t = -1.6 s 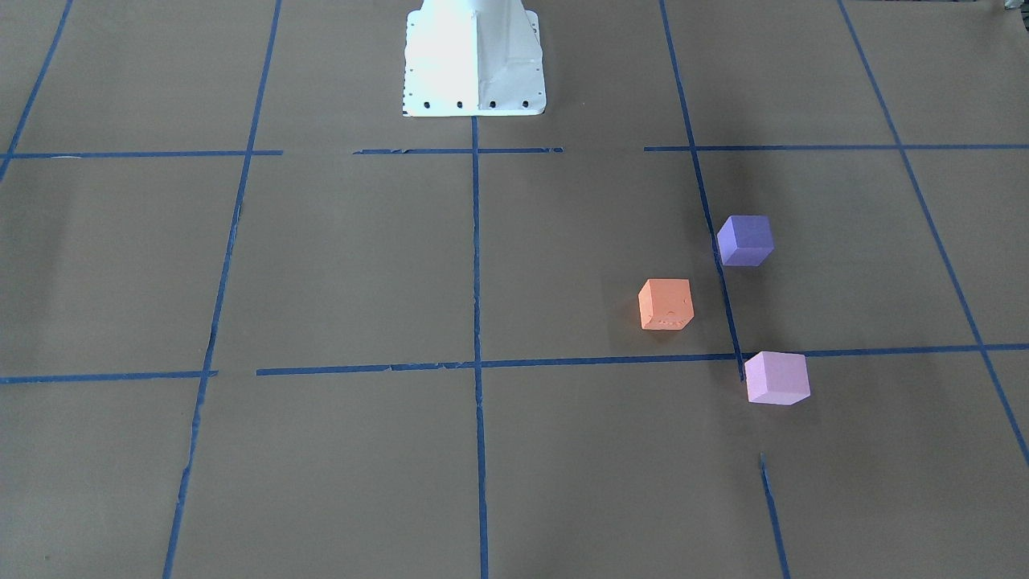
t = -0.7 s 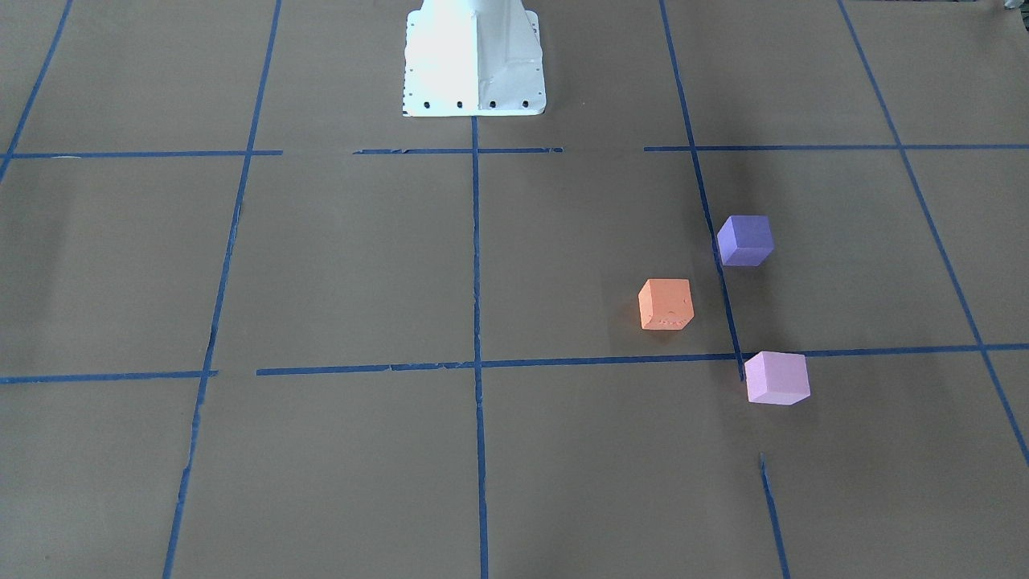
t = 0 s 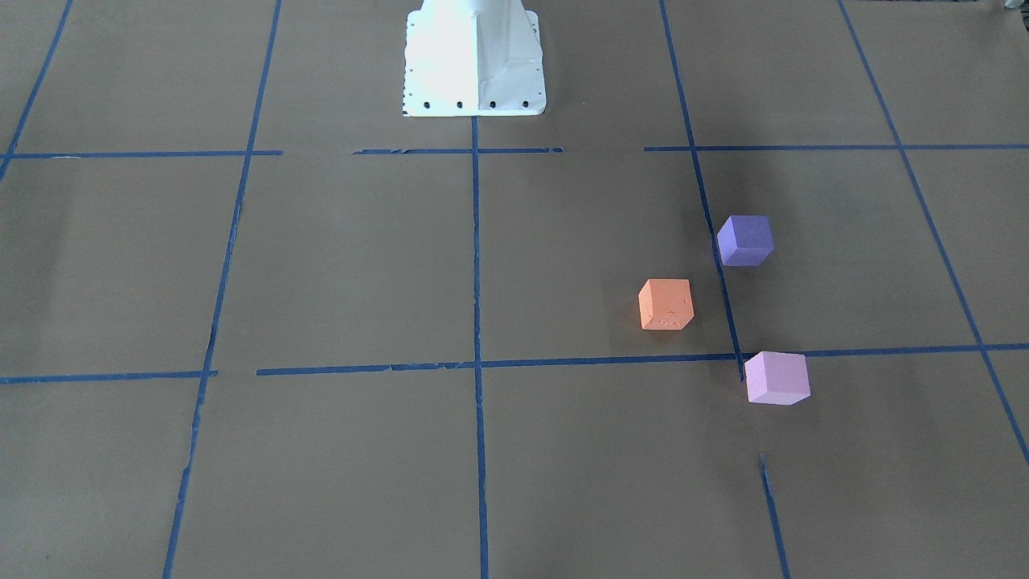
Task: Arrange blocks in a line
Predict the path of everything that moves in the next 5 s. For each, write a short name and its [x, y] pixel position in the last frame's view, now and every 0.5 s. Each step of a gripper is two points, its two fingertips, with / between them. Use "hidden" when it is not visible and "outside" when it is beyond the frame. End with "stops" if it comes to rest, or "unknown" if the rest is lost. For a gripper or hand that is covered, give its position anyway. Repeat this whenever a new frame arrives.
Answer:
robot's left gripper: outside outside/[969, 244] [867, 285]/[807, 273] [745, 272]/[687, 265] [710, 277]/[654, 269] [706, 287]/[652, 282] [695, 289]/[641, 287] [692, 292]/[639, 290] [695, 299]/[642, 299] [691, 304]/[642, 304] [685, 304]/[640, 303]

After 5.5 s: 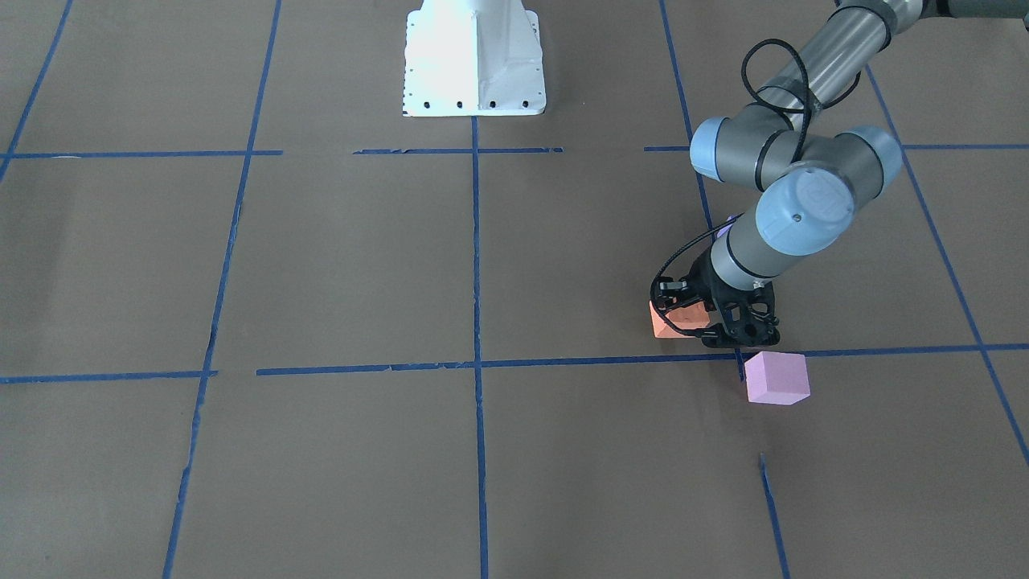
orange cube: [677, 312] [721, 310] [765, 308] [778, 308] [779, 310] [776, 309] [771, 307] stops
robot's left gripper: [693, 311]/[661, 310] [761, 308]/[727, 305] [792, 305]/[758, 302] [794, 308]/[761, 307] [794, 310]/[761, 309] [791, 308]/[759, 307] [783, 305]/[752, 304] [781, 307]/[750, 306] [782, 305]/[745, 302] [793, 303]/[741, 299] [817, 301]/[764, 298]

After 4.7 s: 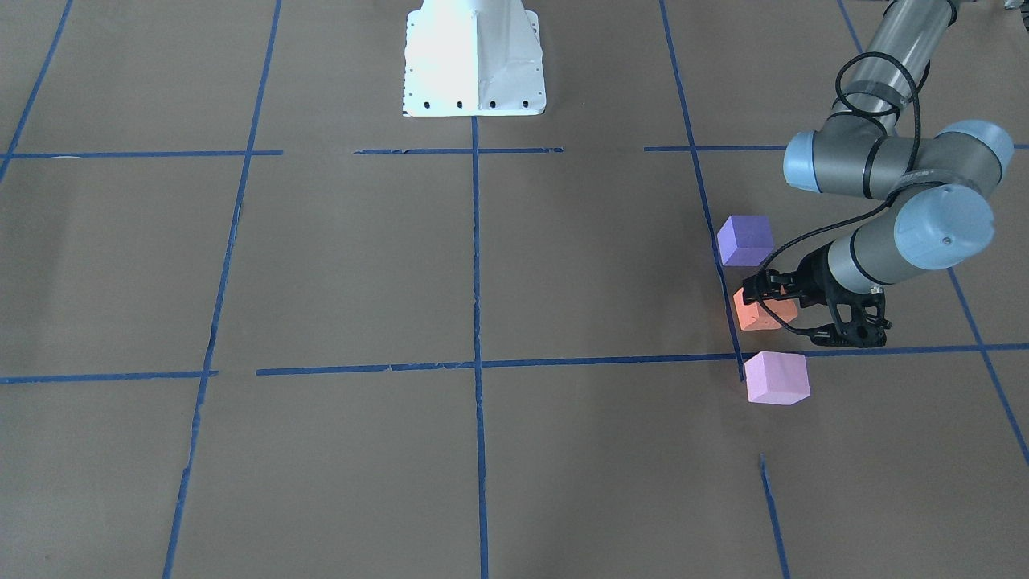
robot's left gripper: [797, 302]/[745, 299] [833, 295]/[778, 291] [914, 276]/[859, 278] [985, 245]/[937, 254] outside/[988, 225] outside outside outside outside outside outside

